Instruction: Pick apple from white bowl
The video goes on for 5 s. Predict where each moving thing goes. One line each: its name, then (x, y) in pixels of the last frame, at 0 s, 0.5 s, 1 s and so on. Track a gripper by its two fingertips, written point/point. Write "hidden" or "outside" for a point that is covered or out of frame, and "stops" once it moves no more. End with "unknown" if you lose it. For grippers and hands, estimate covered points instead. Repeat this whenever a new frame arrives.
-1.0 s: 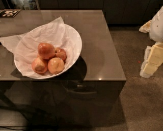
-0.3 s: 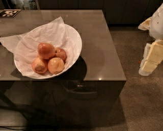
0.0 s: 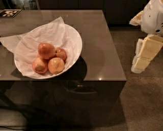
robot gripper: (137, 71)/(131, 23) (120, 70)/(113, 20) (101, 69)/(94, 19) (97, 67)/(90, 20) (92, 66)/(86, 20) (80, 57)/(72, 16) (71, 50)/(63, 12) (63, 50)/(56, 13) (49, 50)/(42, 17) (50, 52)/(43, 19) (50, 58)/(45, 25)

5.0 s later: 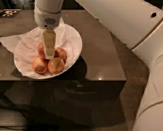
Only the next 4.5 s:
red apple: (46, 51) (46, 51) (46, 51) (46, 51) (46, 51) (46, 51) (47, 51) (48, 50) (50, 49) (49, 40)
robot gripper: (50, 58)/(45, 25) (52, 59)/(48, 28) (59, 61)/(55, 30) (58, 61)/(53, 31) (51, 63)/(46, 32) (50, 62)/(46, 34) (48, 60)/(47, 40) (48, 57)/(48, 44) (50, 56)/(50, 42) (49, 47)/(49, 33)

